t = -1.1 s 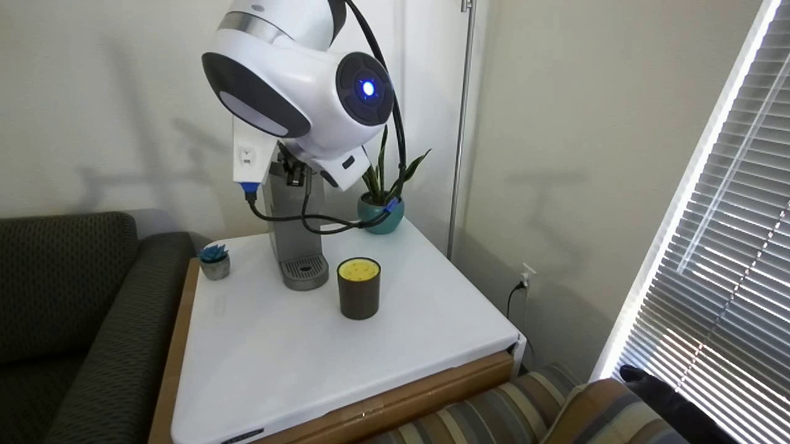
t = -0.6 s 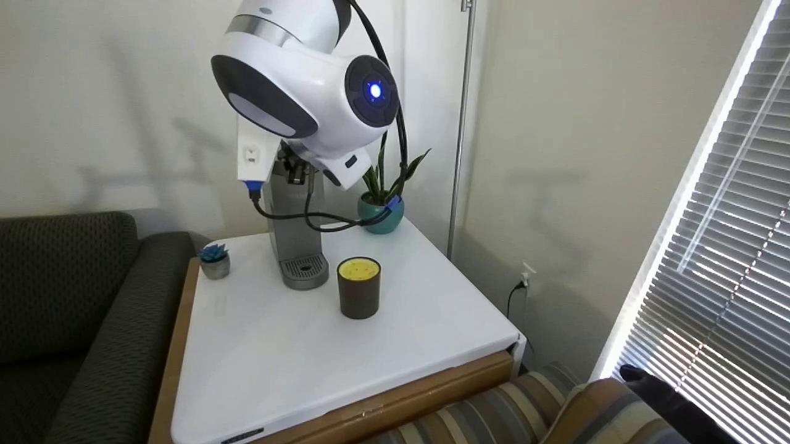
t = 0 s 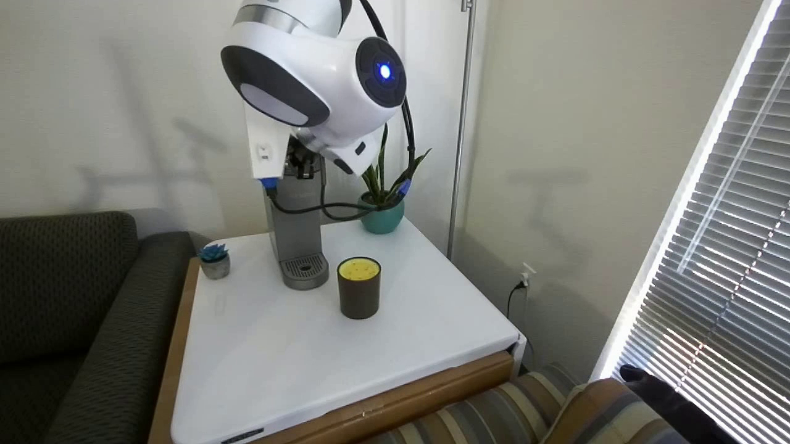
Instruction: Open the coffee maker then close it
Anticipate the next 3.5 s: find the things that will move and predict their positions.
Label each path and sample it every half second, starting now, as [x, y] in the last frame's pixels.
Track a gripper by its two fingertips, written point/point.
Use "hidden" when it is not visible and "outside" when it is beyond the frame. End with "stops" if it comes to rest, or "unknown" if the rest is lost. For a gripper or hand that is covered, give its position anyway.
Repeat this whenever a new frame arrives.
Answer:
gripper: [287, 160]/[287, 159] [298, 136]/[298, 135] [293, 124]/[293, 123] [273, 99]/[273, 99] [272, 77]/[272, 76] [276, 73]/[275, 73] [294, 79]/[266, 66] [311, 79]/[253, 50]

